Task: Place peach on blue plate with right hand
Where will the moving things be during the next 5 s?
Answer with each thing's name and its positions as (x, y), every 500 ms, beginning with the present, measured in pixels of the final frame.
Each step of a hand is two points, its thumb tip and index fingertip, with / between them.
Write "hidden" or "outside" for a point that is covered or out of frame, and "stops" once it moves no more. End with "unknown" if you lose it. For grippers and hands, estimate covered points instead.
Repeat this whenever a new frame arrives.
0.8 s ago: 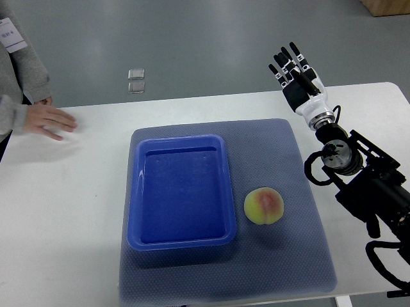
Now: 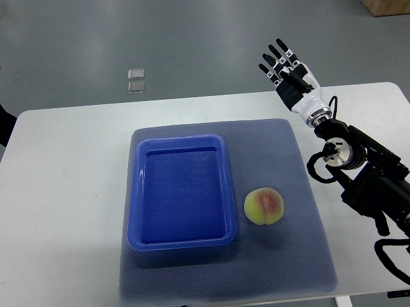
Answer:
yellow-red peach: (264, 206) (264, 206) (264, 206) (264, 206) (264, 206) (264, 206) (264, 206) (266, 193) (268, 143) (258, 83) (172, 134)
five-fingered robot hand: (284, 72)/(278, 40) (269, 137)/(238, 101) (282, 161)/(250, 129) (290, 184)/(257, 153) (287, 203)/(255, 170) (281, 215)/(250, 182) (273, 224)/(243, 190) (272, 212)/(245, 182) (272, 161)/(247, 134) (263, 103)/(235, 74) (176, 151)/(154, 125)

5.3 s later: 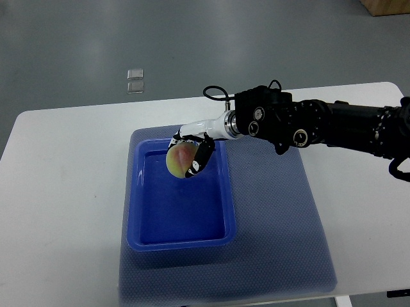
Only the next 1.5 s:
yellow-red peach: (184, 160) (188, 174) (191, 177) (192, 177)
five-fingered robot hand: (187, 175)/(168, 148) (191, 188)/(172, 161) (188, 189)/(164, 155) (159, 144)/(138, 101)

